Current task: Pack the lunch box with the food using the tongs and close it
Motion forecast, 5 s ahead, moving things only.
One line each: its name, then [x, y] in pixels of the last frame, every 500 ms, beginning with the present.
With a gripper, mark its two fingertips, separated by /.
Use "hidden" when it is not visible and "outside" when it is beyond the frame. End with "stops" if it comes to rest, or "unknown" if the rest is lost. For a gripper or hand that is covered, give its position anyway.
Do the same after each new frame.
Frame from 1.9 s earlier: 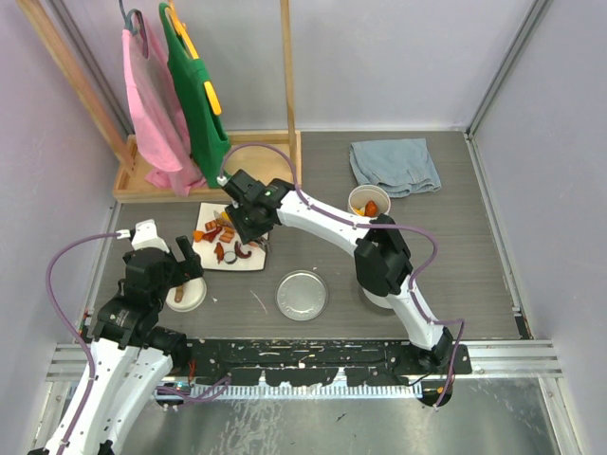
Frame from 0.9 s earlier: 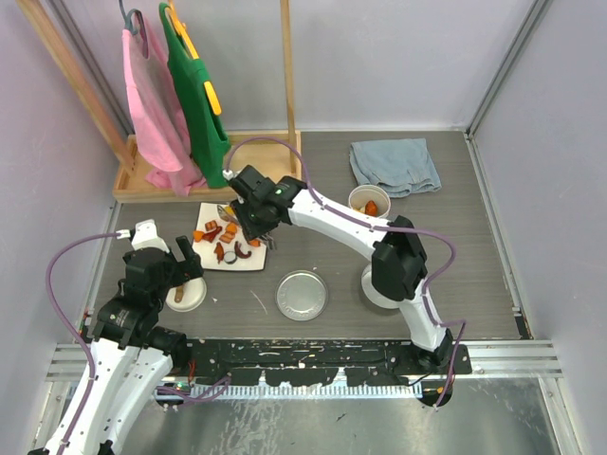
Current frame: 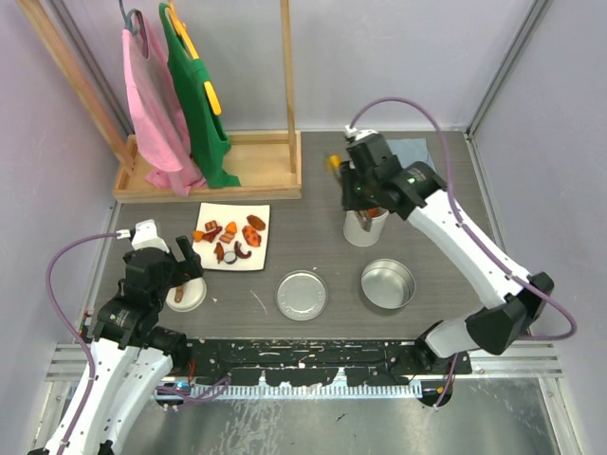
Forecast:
metal tongs: [349, 192] [390, 207] [389, 211] [388, 222] [387, 224] [392, 233] [400, 279] [382, 293] [352, 271] [322, 252] [301, 247]
yellow food piece: [334, 161] [379, 173] [378, 180] [373, 197] [369, 202] [362, 211] [360, 211] [360, 211] hidden hidden hidden
round metal lunch tin: [387, 284] [387, 284] [387, 284] [387, 284] [387, 284] [387, 284] [387, 284] [374, 278] [345, 264] [336, 258] [335, 258]
robot's right gripper: [343, 203]/[355, 201] [388, 216]/[401, 215] [386, 222]/[399, 220] [383, 234]/[396, 232] [382, 235]/[398, 233] [385, 239]/[403, 236] [395, 302]/[410, 301] [376, 308]/[390, 308] [348, 284]/[360, 284] [320, 260]/[333, 257] [283, 262]/[297, 255]

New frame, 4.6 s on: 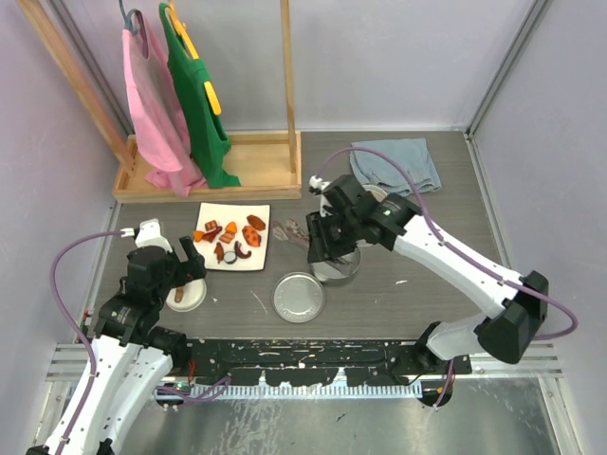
metal tongs: [314, 246] [297, 247] [279, 248] [267, 249] [264, 248] [264, 247] [264, 246] [271, 237] [318, 254] [351, 268] [348, 274]
orange spotted chicken wing: [251, 236] [251, 236] [251, 236] [249, 236] hidden hidden hidden [247, 217] [296, 230] [330, 244] [328, 256]
robot's right gripper: [309, 260]/[322, 256] [279, 260]/[292, 253] [271, 261]/[284, 252] [269, 265]/[281, 256] [268, 262]/[280, 252] [267, 260]/[278, 251] [266, 258]/[276, 250] [271, 249]/[282, 242] [335, 255]/[347, 251] [351, 281]/[363, 278] [346, 289]/[358, 286]

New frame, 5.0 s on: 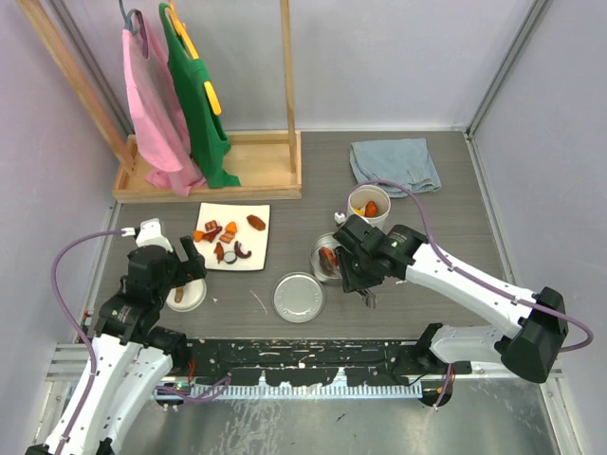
metal tongs: [348, 275] [345, 266] [341, 257] [317, 248] [291, 240] [274, 233] stops
robot's right gripper: [345, 289]/[358, 286] [338, 288]/[354, 285] [336, 268]/[352, 265] [309, 260]/[324, 255] [281, 252]/[296, 245] [275, 245]/[288, 236] [275, 246]/[287, 237] [276, 248]/[286, 239] stops

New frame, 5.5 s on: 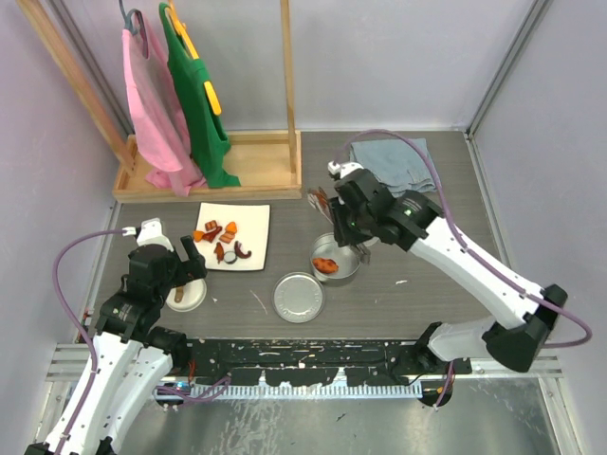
metal tongs: [340, 226] [357, 258] [357, 270] [352, 270] [351, 267] [351, 265] [350, 262] [348, 256] [345, 250] [313, 247] [268, 247]
brown meat piece: [322, 199] [337, 238] [338, 255] [333, 255] stops
robot's right gripper: [336, 238]/[347, 234] [357, 272]/[368, 268] [357, 284]/[368, 279] [350, 281]/[362, 277] [348, 282]/[360, 277] [347, 281]/[362, 276] [349, 277]/[362, 273] [353, 281]/[366, 276] [342, 261]/[355, 257] [314, 252]/[326, 248] [266, 259]/[278, 253]

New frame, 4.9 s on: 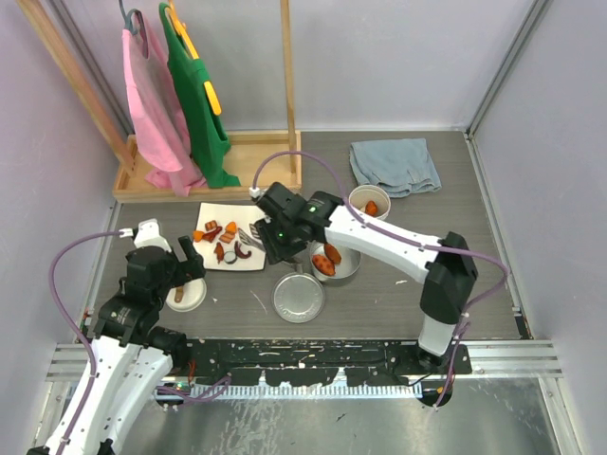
metal tongs: [271, 247] [243, 245] [232, 244] [229, 247] [229, 249] [232, 249] stops
robot's right gripper: [272, 260]/[284, 254] [238, 257]/[251, 250] [231, 257]/[245, 251] [226, 258]/[242, 251] [231, 264]/[247, 256] [236, 259]/[249, 251] [238, 257]/[251, 249] [233, 251]/[247, 243] [235, 258]/[248, 250] stops

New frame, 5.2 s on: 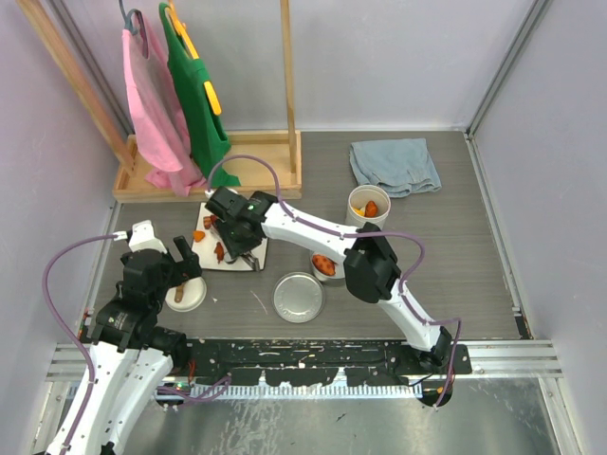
metal tongs: [233, 246] [238, 239] [256, 239] [313, 251] [356, 265] [363, 268] [365, 263] [340, 249] [299, 246] [280, 250] [267, 252]
red sausage piece: [217, 226] [222, 221] [236, 219] [291, 226] [332, 245] [346, 252] [348, 255] hidden [348, 255] stops
robot's right gripper: [235, 256]/[245, 251] [238, 251]/[247, 246] [255, 252]/[265, 248] [314, 263]/[324, 259] [355, 280]/[364, 276] [365, 281]/[375, 277] [364, 274]/[378, 267] [338, 261]/[352, 256] [297, 259]/[309, 254] [278, 268]/[291, 261] [263, 267]/[275, 260]

